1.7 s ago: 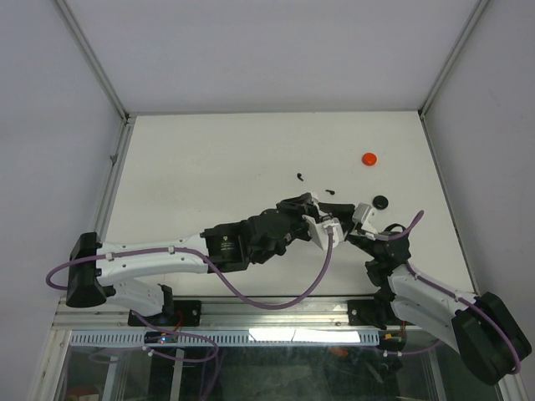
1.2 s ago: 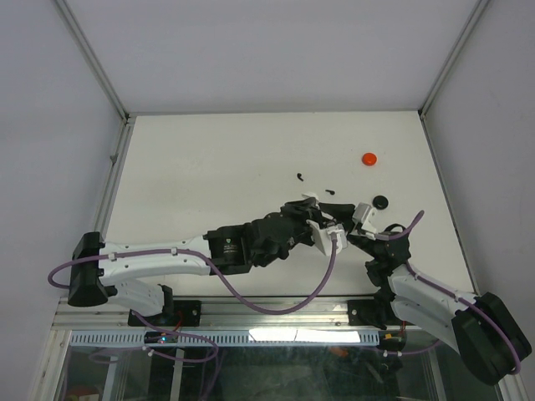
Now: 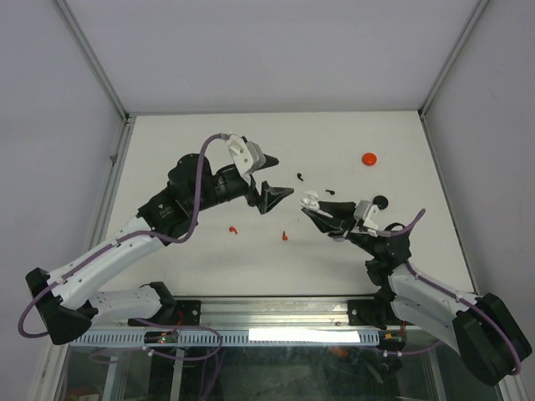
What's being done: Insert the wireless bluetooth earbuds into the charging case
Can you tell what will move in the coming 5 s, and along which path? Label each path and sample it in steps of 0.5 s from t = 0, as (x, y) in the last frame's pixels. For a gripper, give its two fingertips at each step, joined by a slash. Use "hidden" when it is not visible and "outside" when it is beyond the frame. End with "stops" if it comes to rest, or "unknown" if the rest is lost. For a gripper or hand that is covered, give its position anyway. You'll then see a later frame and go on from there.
white charging case: (310, 200) (306, 200) (303, 200) (302, 201) (302, 202) hidden hidden hidden hidden (325, 238) (327, 242)
robot's left gripper: (278, 161)/(294, 189) (289, 180)/(294, 197) (297, 187)/(299, 201) (301, 195)/(298, 210) (287, 185)/(293, 203) (218, 161)/(247, 169) (202, 166)/(233, 171) (200, 165)/(231, 170) (199, 165)/(230, 170) (194, 165)/(226, 168) (185, 167)/(216, 169)
robot's right gripper: (303, 205)/(307, 199) (298, 205)/(301, 199) (294, 206)/(297, 200) (293, 206)/(295, 200) (296, 206)/(299, 201) (312, 220)/(316, 219) (316, 232)/(321, 232) (316, 233)/(321, 233) (318, 222)/(331, 223) (326, 211)/(350, 214) (347, 199)/(373, 209)

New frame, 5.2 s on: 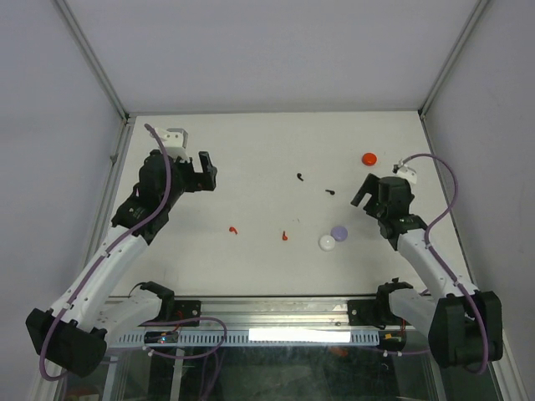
black charging case: hidden hidden (380, 202) (376, 199) (371, 196) (369, 195) (362, 195) (341, 196) (314, 197) (295, 200) (286, 201)
robot's left gripper: (184, 167)/(215, 169) (184, 169)/(216, 171) (185, 170)/(216, 172) (187, 171)/(217, 173) (188, 171)/(218, 173) (190, 172)/(220, 175) (197, 174)/(225, 178) (215, 178)/(239, 181) (246, 184)/(262, 184) (273, 197)/(285, 197) (278, 198)/(285, 198)
robot's right gripper: (358, 196)/(383, 208) (379, 188)/(400, 204) (375, 194)/(391, 204) (350, 195)/(367, 203) (356, 185)/(378, 191) (357, 195)/(379, 198) (357, 195)/(371, 196) (338, 195)/(351, 195) (309, 194)/(321, 191) (284, 205)/(295, 197) (278, 205)/(290, 196)

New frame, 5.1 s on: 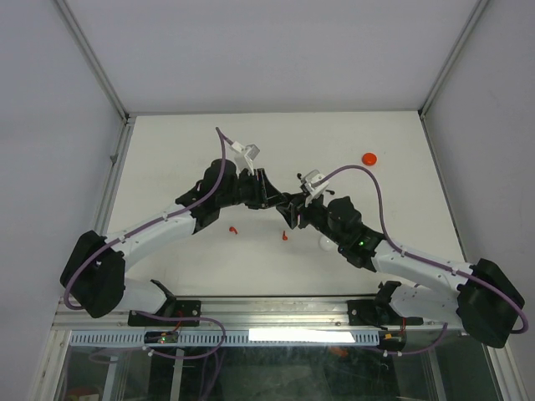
black charging case: (286, 200) (288, 200) (279, 196) (278, 209) (278, 212) (278, 211) (277, 210) (278, 207) (282, 200) (281, 195) (279, 193)
robot's left gripper: (281, 199)/(286, 199) (284, 196)/(288, 198) (277, 193)/(280, 197) (277, 206)/(278, 211) (278, 208)/(279, 213) (277, 206)/(278, 212) (270, 189)/(274, 202) (263, 181)/(272, 198) (256, 184)/(263, 201) (269, 188)/(271, 202) (271, 194)/(273, 207)
robot's right gripper: (278, 205)/(290, 196) (280, 208)/(295, 195) (287, 221)/(298, 199) (279, 221)/(283, 203) (277, 221)/(277, 211) (276, 220)/(275, 215) (276, 222)/(276, 216) (276, 220)/(276, 214) (280, 210)/(280, 205) (275, 208)/(275, 203) (274, 204)/(274, 199)

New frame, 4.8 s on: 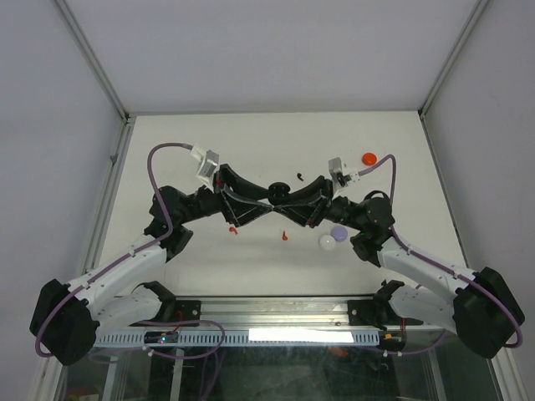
black charging case: (279, 193) (279, 193) (277, 196) (276, 199) (276, 204) (277, 208) (274, 209) stops
robot's left gripper: (271, 192)/(273, 206) (274, 196)/(275, 206) (274, 199)/(274, 201) (271, 204)/(272, 208) (271, 208)/(272, 213) (272, 213)/(272, 217) (273, 210)/(274, 220) (273, 211)/(273, 217) (271, 209)/(272, 219) stops
robot's right gripper: (274, 205)/(274, 200) (272, 205)/(273, 200) (272, 206)/(272, 200) (270, 212)/(270, 205) (275, 215)/(276, 207) (273, 221)/(273, 216) (271, 222)/(270, 217) (270, 220)/(270, 215) stops

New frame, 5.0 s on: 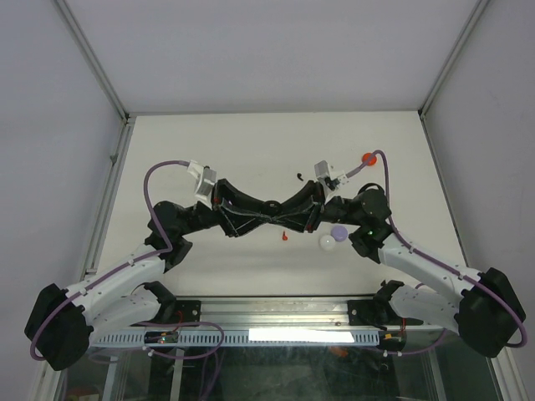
black charging case: (272, 209) (270, 207) (269, 207) (268, 209) (268, 215) (268, 220) (269, 222) (268, 221) (254, 193) (235, 178) (225, 173)
robot's left gripper: (271, 206)/(272, 216) (269, 206)/(269, 211) (269, 207)/(270, 214) (269, 211)/(269, 216) (268, 217)/(268, 222) (269, 221)/(269, 226) (268, 224)/(269, 230) (267, 225)/(267, 231) (255, 197)/(258, 201) (224, 173)/(229, 176) (224, 178)/(228, 180)
robot's right gripper: (268, 217)/(268, 212) (266, 215)/(266, 210) (265, 217)/(265, 212) (265, 221)/(265, 214) (270, 225)/(271, 205) (267, 224)/(269, 204) (268, 218)/(272, 199) (266, 215)/(271, 196) (283, 190)/(296, 177) (320, 182)/(335, 180) (327, 180)/(335, 180)

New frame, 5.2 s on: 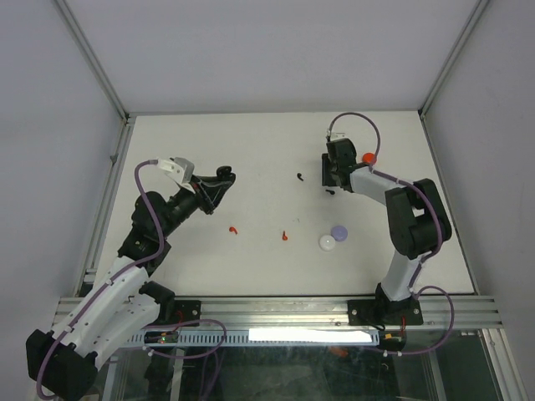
black charging case: (226, 175) (228, 176) (230, 177) (233, 179) (235, 181) (236, 182) (240, 182) (244, 181) (244, 178) (245, 183) (246, 189)
robot's left gripper: (225, 178)/(229, 181) (228, 179)/(232, 182) (229, 181)/(233, 183) (232, 183)/(236, 186) (233, 184)/(237, 188) (235, 186)/(238, 189) (239, 186)/(243, 190) (244, 183)/(247, 188) (244, 181)/(246, 186) (247, 185)/(249, 192) (247, 191)/(249, 198)
robot's right gripper: (327, 180)/(334, 179) (330, 191)/(338, 190) (332, 196)/(341, 196) (332, 190)/(339, 191) (332, 192)/(337, 192) (332, 194)/(335, 194) (317, 185)/(320, 184) (295, 171)/(297, 171) (275, 175)/(276, 174) (261, 181)/(261, 179) (249, 189)/(249, 187)

